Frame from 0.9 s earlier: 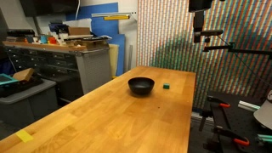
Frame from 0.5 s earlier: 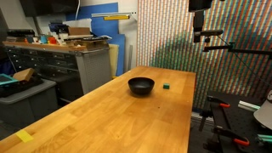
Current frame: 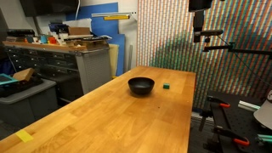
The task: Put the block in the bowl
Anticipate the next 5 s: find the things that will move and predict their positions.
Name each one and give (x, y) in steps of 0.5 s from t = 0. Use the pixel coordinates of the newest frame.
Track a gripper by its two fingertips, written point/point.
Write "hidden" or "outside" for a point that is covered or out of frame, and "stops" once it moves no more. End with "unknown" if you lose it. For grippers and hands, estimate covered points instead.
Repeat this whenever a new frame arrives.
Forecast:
green block: (166, 86) (166, 86) (166, 86) (166, 86) (166, 86) (166, 86) (166, 86) (166, 86) (166, 86) (166, 84) (163, 81)
gripper: (196, 41)/(196, 43) (196, 42)/(197, 44) (189, 43)/(189, 46) (185, 51)/(185, 54) (179, 60)/(179, 64) (177, 70)/(178, 75) (174, 77)/(175, 83) (169, 81)/(169, 88) (166, 83)/(166, 89) (165, 84)/(164, 87) (163, 79)/(163, 81)

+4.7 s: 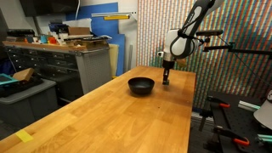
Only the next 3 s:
green block: (166, 82) (160, 81) (154, 79) (149, 78) hidden hidden hidden
gripper: (164, 82)/(164, 84) (162, 76)/(162, 79) (155, 75)/(155, 78) (145, 77)/(145, 80) (140, 85)/(140, 88) (138, 88)/(137, 92) (136, 78)/(133, 86)

